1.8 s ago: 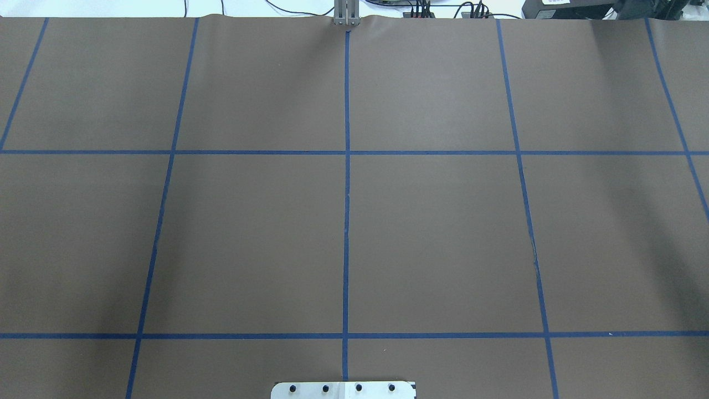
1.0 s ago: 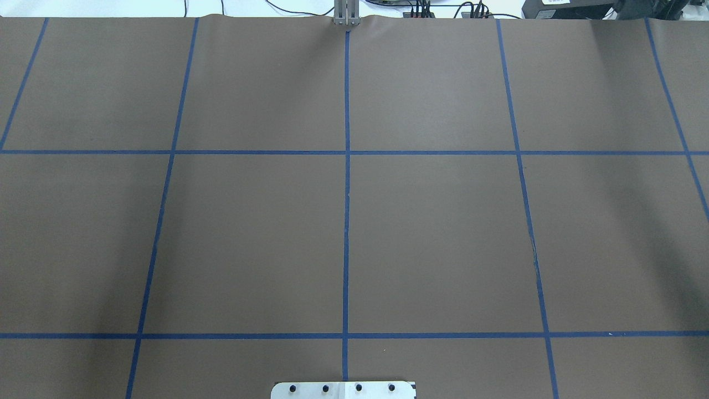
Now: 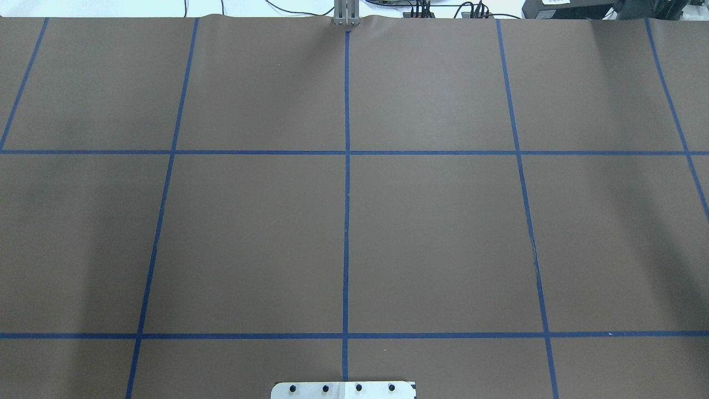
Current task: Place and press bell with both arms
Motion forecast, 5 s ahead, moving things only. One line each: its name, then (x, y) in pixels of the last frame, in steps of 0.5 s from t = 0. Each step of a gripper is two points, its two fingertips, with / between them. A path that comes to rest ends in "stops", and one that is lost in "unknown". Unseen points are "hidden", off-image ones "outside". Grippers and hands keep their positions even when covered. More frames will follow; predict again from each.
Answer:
robot's right gripper: outside outside outside outside outside outside outside outside outside outside (708, 172)/outside

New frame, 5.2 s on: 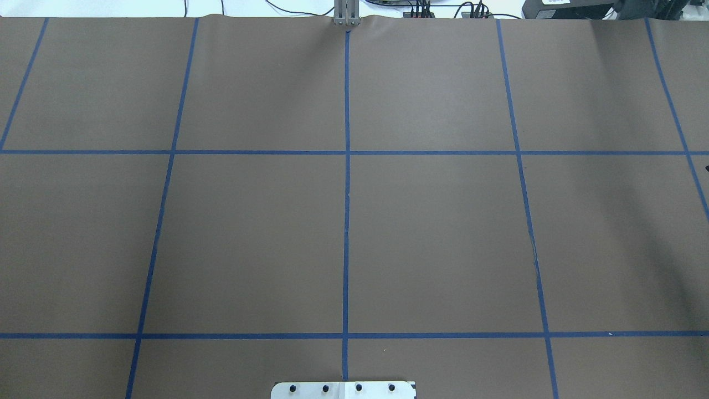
light blue bell with cream button: hidden hidden hidden (68, 215) (239, 196) (320, 193) (339, 200) (345, 202) stops
robot's left gripper: outside outside outside (30, 224)/(63, 219) (237, 194)/(270, 190) (312, 194)/(341, 191) (326, 201)/(354, 199) (332, 203)/(360, 201) (330, 203)/(365, 201) (314, 166)/(356, 159) (233, 155)/(275, 147)
robot's right gripper: (708, 173)/outside (706, 172)/outside (706, 172)/outside (706, 170)/outside (705, 170)/outside (701, 169)/outside (699, 171)/outside (698, 172)/outside (695, 170)/outside (656, 145)/(692, 135) (517, 132)/(560, 129)

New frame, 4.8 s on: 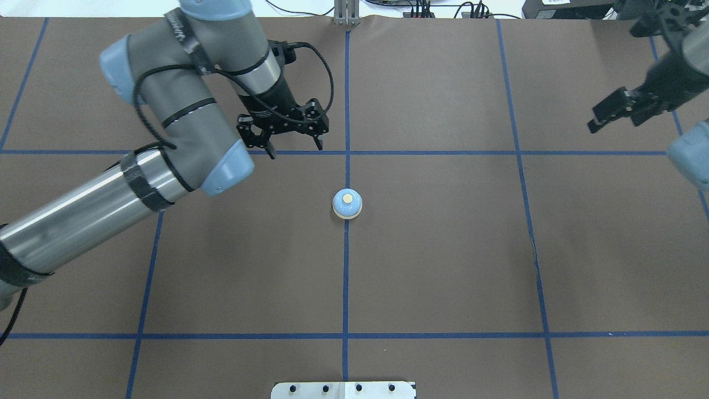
robot's left gripper: (271, 155)/(313, 146) (184, 166)/(225, 161) (169, 172)/(209, 169) stops
robot's right gripper: (585, 130)/(625, 124) (425, 157)/(469, 155) (349, 173)/(389, 175) (337, 188)/(375, 189) (331, 197)/(368, 197) (328, 201)/(363, 201) (329, 204)/(362, 204) (330, 205)/(361, 204) (328, 203)/(362, 203) (321, 194)/(360, 194) (329, 193)/(340, 193)

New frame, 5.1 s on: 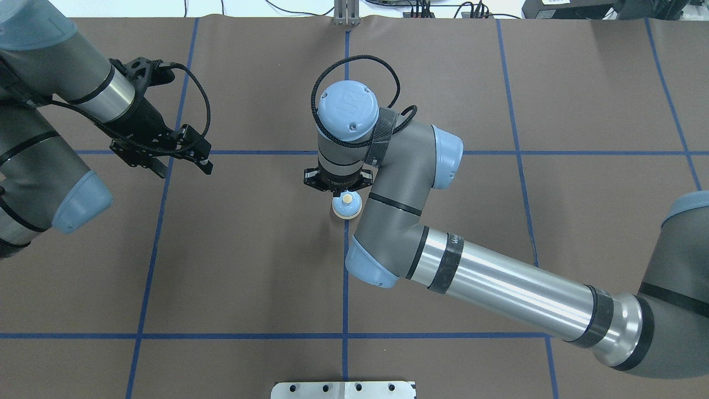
robot's left gripper: (169, 175)/(209, 171) (169, 175)/(209, 171) (169, 174)/(210, 170) (170, 174)/(210, 170) (148, 174)/(188, 172) (51, 163)/(87, 169) outside outside outside outside outside
robot's right gripper: (332, 193)/(338, 193) (341, 196)/(341, 196) (345, 203)/(345, 203) (352, 188)/(352, 188) (413, 177)/(413, 177) (513, 148)/(513, 148) (635, 139)/(652, 137) outside outside stops

